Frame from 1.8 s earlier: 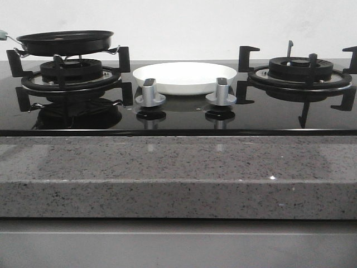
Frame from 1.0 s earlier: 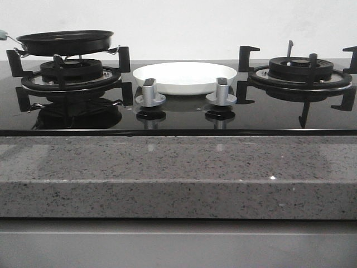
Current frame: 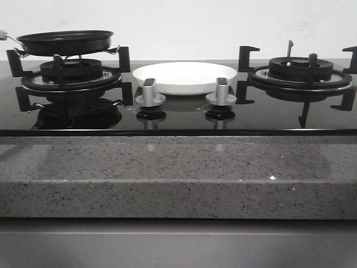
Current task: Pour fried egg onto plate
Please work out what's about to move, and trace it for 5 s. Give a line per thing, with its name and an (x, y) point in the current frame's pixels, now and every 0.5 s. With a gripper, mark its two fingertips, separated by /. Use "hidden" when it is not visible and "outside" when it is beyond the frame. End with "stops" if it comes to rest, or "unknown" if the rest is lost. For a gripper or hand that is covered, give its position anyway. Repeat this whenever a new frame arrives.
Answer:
white plate: (185, 78) (185, 78) (185, 78) (185, 78) (185, 78) (185, 78) (185, 78) (185, 78) (185, 78) (182, 63) (179, 48)
robot's right gripper: outside outside outside outside outside outside (255, 26)/(283, 33) (230, 55)/(253, 61) (228, 71)/(244, 75) (234, 71)/(236, 71) (238, 18)/(239, 19)

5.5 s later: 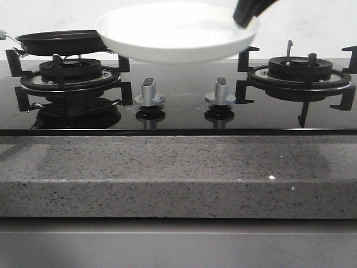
white plate: (177, 32) (190, 80) stops
black frying pan: (64, 43) (64, 43) (64, 43) (64, 43) (64, 43) (64, 43) (64, 43) (64, 43) (65, 40) (74, 17) (105, 2)
robot's right gripper: (248, 19)/(249, 19) (257, 59)/(258, 60) stops

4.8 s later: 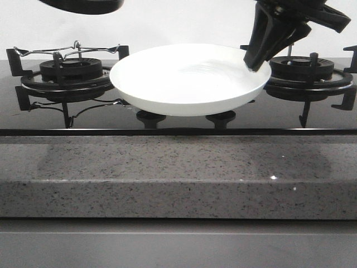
black frying pan: (80, 2) (138, 2) (171, 8) (150, 6) (87, 8) (61, 25) (65, 38) (68, 42) stops
fried egg: hidden (137, 3) (164, 10) (167, 65) (168, 87) stops

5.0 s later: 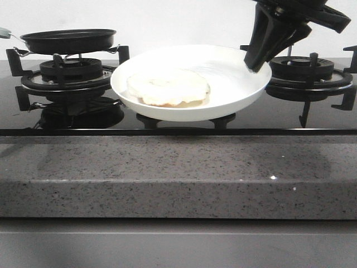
white plate: (191, 83) (184, 52) (182, 36) (191, 64) (195, 80) stops
fried egg: (168, 87) (161, 53) (160, 35) (171, 63) (176, 78) stops
robot's right gripper: (257, 60)/(258, 60) (255, 55)/(256, 55) (244, 19)/(245, 20) (248, 68)/(250, 69) (243, 54)/(258, 60) outside outside outside outside outside outside

